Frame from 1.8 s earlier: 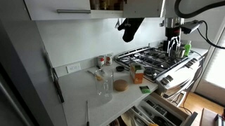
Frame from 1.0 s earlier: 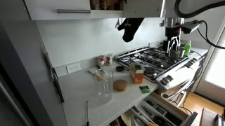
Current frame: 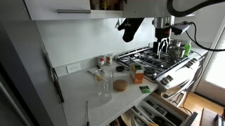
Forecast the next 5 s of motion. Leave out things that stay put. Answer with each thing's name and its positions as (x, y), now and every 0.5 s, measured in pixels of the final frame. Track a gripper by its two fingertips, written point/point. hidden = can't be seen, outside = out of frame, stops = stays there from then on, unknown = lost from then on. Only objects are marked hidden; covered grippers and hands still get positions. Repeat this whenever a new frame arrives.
gripper: (164, 52)/(158, 58) (161, 60)/(154, 66) (149, 76)/(140, 82) (148, 75)/(139, 80) (136, 86)/(127, 94) (130, 89)/(121, 98) (119, 98)/(109, 109) (114, 109)/(102, 119) (113, 111)/(101, 121) (104, 116)/(89, 124) (99, 117)/(84, 123)

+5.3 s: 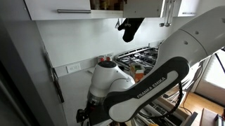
black-handled knife: (88, 118) (88, 117) (87, 117) (87, 116) (90, 112) (93, 109) (102, 100) (102, 97) (106, 93) (111, 87) (116, 82)
gripper: (97, 118)/(82, 124) (91, 121)/(85, 123) (90, 121)/(88, 122) (89, 117)/(86, 118) (93, 112)/(90, 113) (94, 111)/(92, 112) (106, 100)/(103, 101) (105, 98)/(103, 100) (108, 91)/(106, 93) (122, 82)/(120, 83) (122, 81)/(121, 83)

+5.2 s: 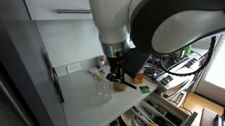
black-handled knife: (118, 80) (121, 70) (119, 66) (118, 65) (117, 66) (113, 67) (111, 70) (108, 74) (106, 82) (106, 88) (105, 87)
gripper: (122, 79)/(121, 81) (125, 68)/(124, 70) (123, 63)/(123, 65) (120, 63)/(120, 65) (122, 62)/(123, 64) (119, 59)/(120, 60) (112, 61)/(114, 62) (111, 63)/(112, 64) (112, 67)/(113, 69) (110, 67)/(114, 70) (107, 63)/(115, 71)

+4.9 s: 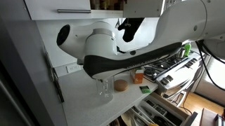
gripper: (108, 64)/(115, 71) (108, 59)/(115, 69) (109, 56)/(115, 67) (114, 46)/(117, 57) (119, 37)/(118, 48) (118, 36)/(116, 47) (118, 22)/(111, 31) (119, 20)/(111, 28) (120, 9)/(109, 13) (113, 3)/(101, 2) (109, 5)/(97, 1)

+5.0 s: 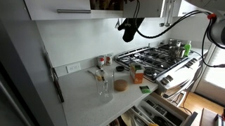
gripper: (109, 5)/(97, 1) (108, 8)/(96, 3) (106, 9)/(95, 6) (105, 9)/(94, 6) (105, 9)/(94, 6) (106, 9)/(95, 6) (106, 9)/(95, 7) (104, 4)/(93, 4) outside outside (102, 3)/(92, 3)

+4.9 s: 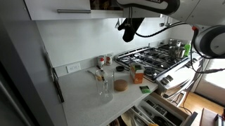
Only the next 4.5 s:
gripper: (102, 2)/(92, 2) (101, 5)/(91, 5) (101, 5)/(92, 7) (101, 5)/(94, 7) (101, 4)/(92, 6) (99, 8)/(94, 9) (99, 9)/(97, 9) (101, 6)/(99, 7) outside/(101, 0) outside

